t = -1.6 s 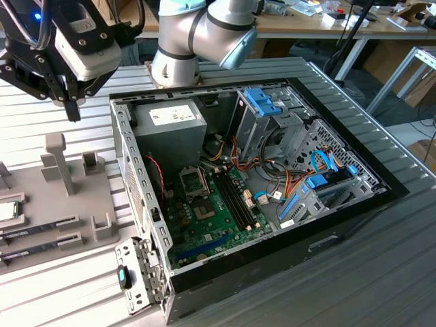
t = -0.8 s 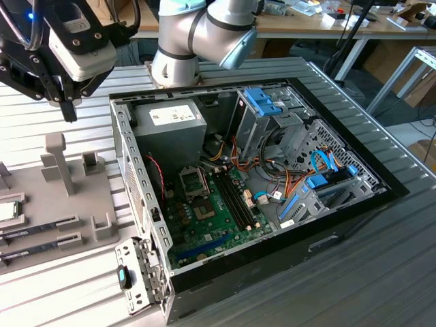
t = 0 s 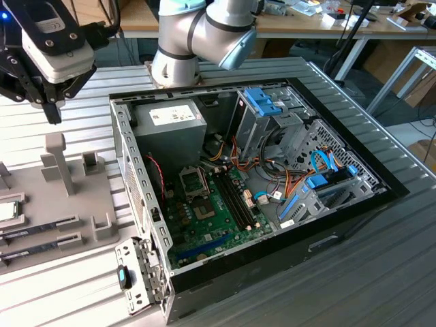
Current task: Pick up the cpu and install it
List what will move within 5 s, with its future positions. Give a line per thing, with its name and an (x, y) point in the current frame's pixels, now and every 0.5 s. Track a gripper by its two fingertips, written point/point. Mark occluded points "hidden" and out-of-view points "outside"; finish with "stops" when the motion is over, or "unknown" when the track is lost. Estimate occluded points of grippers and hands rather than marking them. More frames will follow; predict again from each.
gripper: (58, 120)/(58, 120) (54, 120)/(54, 121) (52, 121)/(52, 121) (50, 121)/(49, 121) (46, 121)/(46, 121) (44, 122)/(43, 122) (41, 122)/(41, 122) (39, 122)/(38, 123) (36, 123)/(35, 123) (35, 123)/(35, 123) (32, 125)/(32, 125)

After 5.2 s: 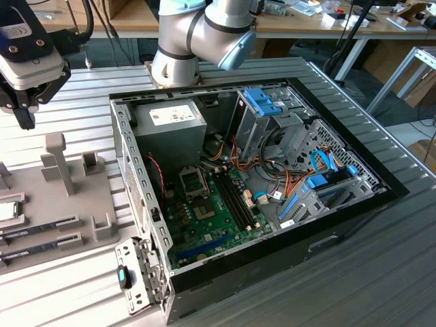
gripper: (30, 126)/(29, 126) (29, 126)/(28, 126) (29, 128)/(29, 128) (29, 128)/(28, 128) (26, 128)/(26, 128) (24, 129)/(24, 129) (23, 129)/(23, 129) (22, 129)/(22, 129) (21, 130)/(21, 130) (20, 130)/(20, 130) (18, 131)/(17, 131)

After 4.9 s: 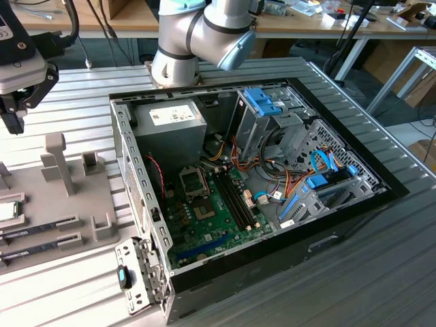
gripper: (18, 130)/(18, 130) (17, 131)/(16, 131) (15, 131)/(15, 131) (13, 131)/(12, 131) (10, 132)/(10, 132) (8, 132)/(8, 132) (6, 133)/(5, 133) (3, 133)/(2, 133) (1, 133)/(0, 133) outside outside

